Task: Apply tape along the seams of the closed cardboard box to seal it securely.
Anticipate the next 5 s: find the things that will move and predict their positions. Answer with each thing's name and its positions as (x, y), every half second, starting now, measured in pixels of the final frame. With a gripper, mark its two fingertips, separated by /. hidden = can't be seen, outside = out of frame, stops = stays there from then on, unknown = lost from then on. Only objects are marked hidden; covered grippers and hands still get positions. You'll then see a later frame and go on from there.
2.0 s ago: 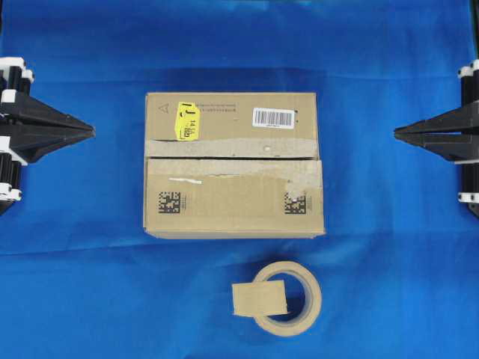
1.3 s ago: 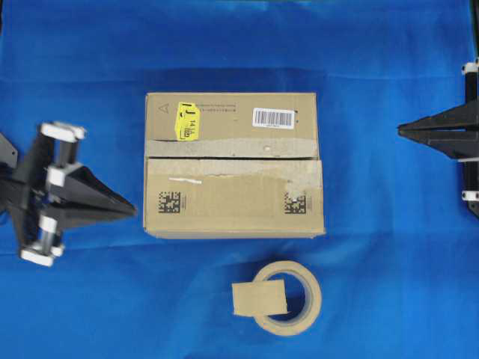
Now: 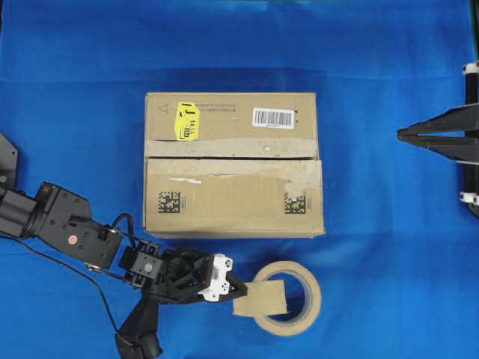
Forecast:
strip of beige tape: (260, 298) (263, 298) (264, 292) (261, 271) (253, 228) (244, 185) (238, 160) (235, 159) stops
robot's left gripper: (250, 301)/(229, 302) (245, 305)/(244, 306) (247, 310)/(245, 310) (266, 254)/(265, 254) (267, 170)/(265, 171) (240, 159)/(239, 160) (225, 161)/(224, 162) (220, 156)/(218, 157) stops
robot's right gripper: (417, 143)/(417, 136) (415, 145)/(414, 138) (414, 145)/(413, 138) (409, 147)/(409, 139) (395, 151)/(395, 144) (386, 155)/(386, 148) (375, 158)/(375, 151) (348, 162)/(348, 156) (310, 159)/(310, 153) (259, 174)/(258, 131) (244, 173)/(245, 143)

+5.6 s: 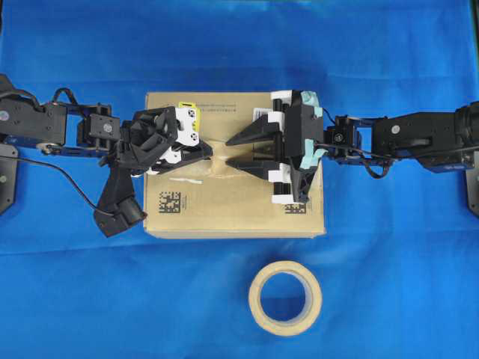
robot's left gripper: (217, 157)/(216, 158) (214, 157)/(212, 159) (225, 151)/(208, 162) (222, 153)/(202, 164) (219, 154)/(200, 164) (209, 152)/(189, 163) (217, 133)/(209, 155) (224, 144)/(224, 149) (234, 154)/(234, 158) (220, 150)/(220, 154) (204, 145)/(204, 148)
robot's right gripper: (244, 167)/(246, 139) (244, 169)/(246, 141) (245, 169)/(247, 141) (249, 171)/(251, 143) (250, 171)/(251, 143) (250, 172)/(252, 144) (251, 163)/(253, 142) (249, 136)/(250, 130) (234, 145)/(235, 139) (242, 156)/(243, 151) (269, 158)/(270, 153)

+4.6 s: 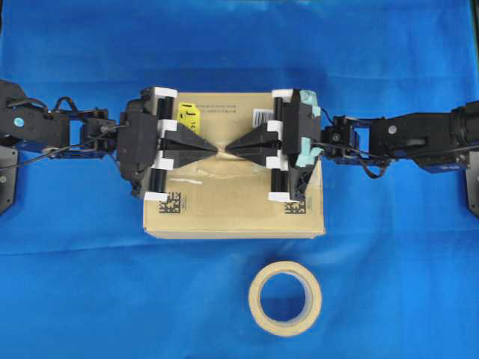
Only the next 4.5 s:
robot's left gripper: (214, 147)/(213, 151) (204, 144)/(204, 148) (223, 150)/(222, 154) (237, 155)/(237, 159) (243, 164)/(242, 168) (226, 167)/(225, 170) (207, 167)/(207, 171) (197, 170)/(196, 174) (146, 148)/(145, 152) (86, 150)/(86, 155)
robot's right gripper: (246, 157)/(247, 151) (275, 158)/(275, 153) (281, 147)/(282, 141) (253, 146)/(253, 141) (236, 159)/(237, 153) (236, 167)/(236, 162) (258, 180)/(259, 175) (283, 187)/(283, 182) (337, 172)/(337, 166) (405, 165)/(404, 158)

